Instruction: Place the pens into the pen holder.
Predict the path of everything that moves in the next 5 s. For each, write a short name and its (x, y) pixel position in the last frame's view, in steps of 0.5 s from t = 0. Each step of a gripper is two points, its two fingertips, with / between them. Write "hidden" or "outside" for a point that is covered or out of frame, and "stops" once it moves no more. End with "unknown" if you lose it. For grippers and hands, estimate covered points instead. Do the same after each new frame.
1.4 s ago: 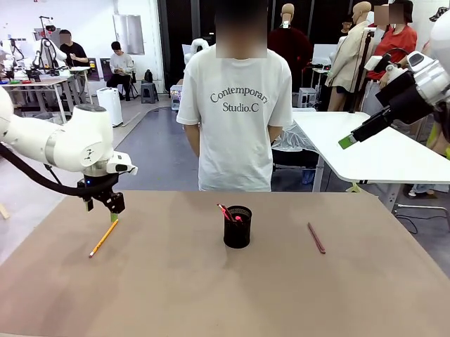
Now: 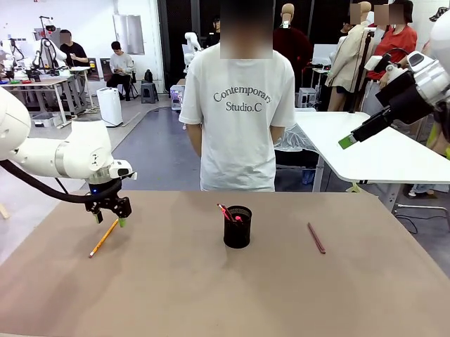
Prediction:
yellow pencil: (104, 238) (104, 238) (103, 239) (103, 227) (108, 209) (122, 210) (134, 197) (139, 194) (159, 176) (171, 158) (178, 155)
robot's left gripper: (121, 227)/(100, 222) (116, 229)/(107, 227) (112, 230)/(110, 229) (112, 218)/(110, 218) (118, 199)/(117, 199) (134, 199)/(133, 199) (141, 186)/(140, 185) (146, 184)/(146, 184) (163, 162)/(164, 162) (171, 146)/(171, 145) (175, 144)/(175, 143)

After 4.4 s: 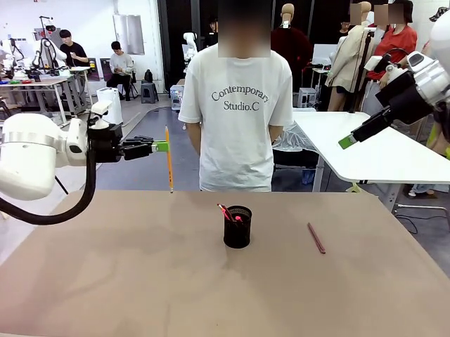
yellow pencil: (169, 159) (176, 154) (186, 158) (223, 150) (242, 166) (246, 177) (245, 179) (243, 186) (240, 195) (235, 214) (236, 223)
robot's left gripper: (169, 148)/(169, 147) (175, 144)/(176, 143) (191, 149)/(191, 148) (235, 151)/(234, 149) (247, 166)/(247, 165) (247, 168)/(247, 166) (247, 168)/(247, 166) (243, 180)/(242, 178) (242, 181)/(242, 180) (243, 178)/(241, 171) (241, 186)/(237, 170)

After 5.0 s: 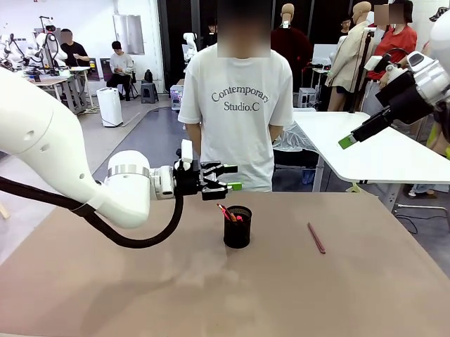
robot's left gripper: (241, 186)/(237, 170) (228, 190)/(227, 170) (230, 190)/(229, 171) (226, 192)/(226, 174) (185, 188)/(192, 169) (152, 180)/(159, 162) stops

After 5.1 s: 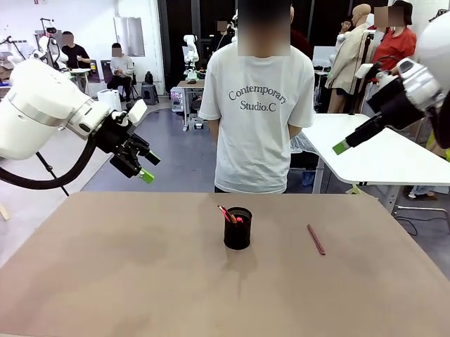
robot's right gripper: (348, 141)/(335, 149) (329, 162)/(307, 172) (338, 176)/(313, 185) (338, 177)/(313, 186) (332, 189)/(304, 193) (325, 199)/(298, 202) (324, 213)/(297, 212) (324, 212)/(297, 212) (328, 219)/(301, 220) (329, 227)/(302, 228) (328, 228)/(302, 229)

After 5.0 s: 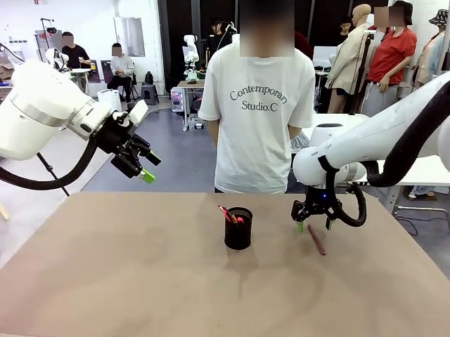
dark pink pen: (316, 239) (316, 239) (316, 239) (308, 238) (292, 205) (287, 172) (285, 156) (285, 160) (280, 160) (275, 161) (267, 168)
robot's right gripper: (328, 228)/(302, 229) (325, 232)/(304, 232) (318, 232)/(310, 232) (307, 232)/(304, 232) (288, 198)/(286, 197) (283, 152)/(282, 151) (285, 141)/(284, 141) (285, 147)/(285, 147) (286, 145)/(285, 146) (285, 146)/(284, 146) (260, 158)/(260, 159)

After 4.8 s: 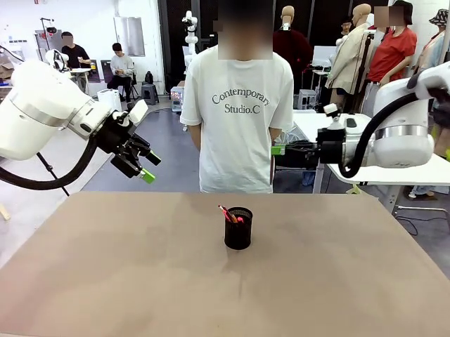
dark pink pen: (272, 161) (260, 177) (252, 190) (250, 193) (247, 193) (241, 205) (235, 224) stops
robot's right gripper: (271, 148)/(271, 149) (253, 169)/(252, 170) (250, 180)/(250, 181) (248, 182)/(248, 183) (245, 181)/(245, 182) (244, 181)/(243, 184) (247, 178)/(246, 187) (249, 176)/(249, 188) (250, 177)/(249, 188) (260, 176)/(265, 189) (280, 159)/(289, 171)

